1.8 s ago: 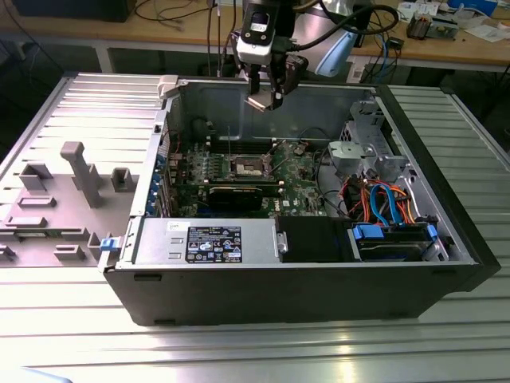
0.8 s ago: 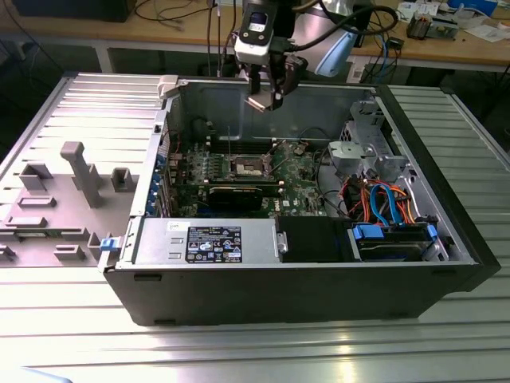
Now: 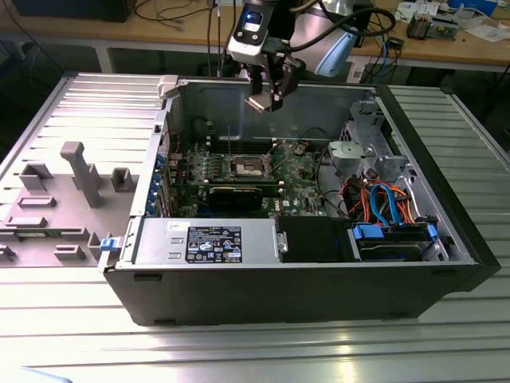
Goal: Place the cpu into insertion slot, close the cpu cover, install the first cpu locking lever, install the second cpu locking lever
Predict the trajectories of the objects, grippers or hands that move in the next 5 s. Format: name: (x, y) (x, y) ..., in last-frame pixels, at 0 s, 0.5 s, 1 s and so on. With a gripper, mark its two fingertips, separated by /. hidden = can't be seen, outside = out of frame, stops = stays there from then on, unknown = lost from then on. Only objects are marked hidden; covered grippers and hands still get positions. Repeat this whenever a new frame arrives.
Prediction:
gripper: (273, 109)/(257, 96) (273, 110)/(257, 97) (273, 110)/(258, 97) (272, 111)/(259, 97) (272, 112)/(260, 98) (270, 114)/(260, 99) (266, 115)/(257, 100) (266, 115)/(257, 100) (265, 115)/(257, 100) (264, 117)/(258, 102) (263, 119)/(258, 104)

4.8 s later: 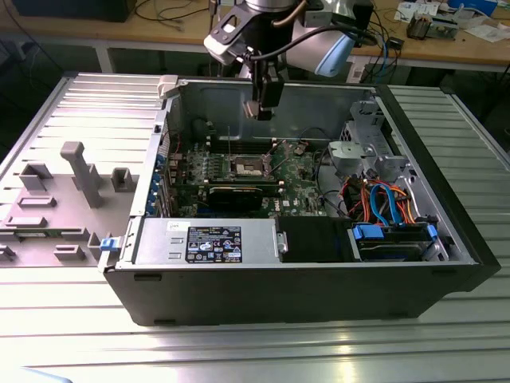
gripper: (263, 119)/(258, 103) (262, 120)/(258, 105) (262, 120)/(258, 105) (262, 120)/(258, 105) (261, 121)/(258, 105) (258, 128)/(257, 112) stops

